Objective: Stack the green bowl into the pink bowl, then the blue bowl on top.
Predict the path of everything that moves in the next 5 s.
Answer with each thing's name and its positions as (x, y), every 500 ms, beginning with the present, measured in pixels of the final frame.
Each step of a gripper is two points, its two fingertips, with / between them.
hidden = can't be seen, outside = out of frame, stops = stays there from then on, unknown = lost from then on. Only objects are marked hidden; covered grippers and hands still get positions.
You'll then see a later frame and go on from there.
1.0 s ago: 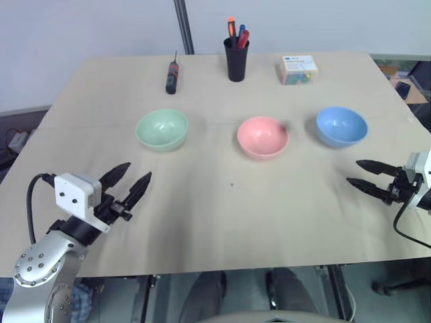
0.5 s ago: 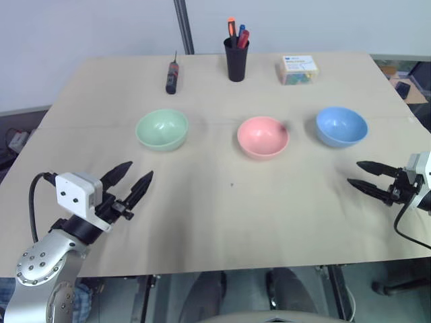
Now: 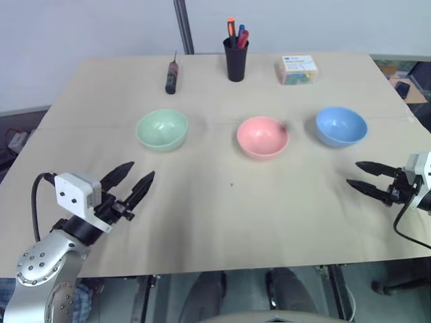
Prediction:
pink bowl: (263, 138) (263, 138) (263, 138) (260, 137) (261, 151) (269, 173) stops
green bowl: (162, 130) (162, 130) (162, 130) (162, 130) (162, 130) (162, 130) (162, 130) (162, 130) (162, 130) (158, 127) (215, 103)
left gripper: (135, 162)/(155, 171) (152, 167)/(169, 180) (154, 169)/(177, 189) (153, 169)/(176, 190) (155, 165)/(178, 186) (151, 156)/(176, 175) (144, 138)/(171, 156) (152, 118)/(175, 139) (166, 132)/(183, 151) (165, 137)/(176, 143) (214, 123)/(225, 129)
right gripper: (355, 163)/(346, 180) (296, 139)/(294, 165) (254, 139)/(257, 169) (251, 150)/(254, 166) (258, 170)/(261, 179) (267, 171)/(270, 194) (289, 140)/(288, 177) (336, 135)/(327, 168) (333, 133)/(324, 167) (334, 131)/(325, 165) (335, 130)/(327, 166)

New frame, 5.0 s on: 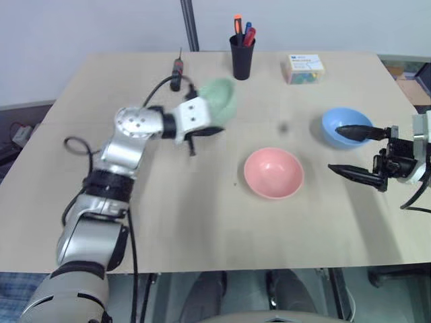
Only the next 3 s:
green bowl: (215, 103) (277, 159) (271, 170) stops
blue bowl: (341, 127) (341, 127) (341, 127) (341, 126) (341, 124) (326, 112) (284, 128)
left gripper: (214, 123)/(225, 129) (259, 175)/(262, 188) (284, 144)/(274, 182) (225, 119)/(234, 153) (182, 129)/(193, 161) (175, 136)/(185, 169) (181, 134)/(188, 167)
right gripper: (335, 130)/(327, 166) (341, 129)/(333, 166) (345, 128)/(335, 164) (336, 122)/(323, 146) (326, 134)/(318, 146) (320, 124)/(310, 134) (287, 146)/(277, 160)

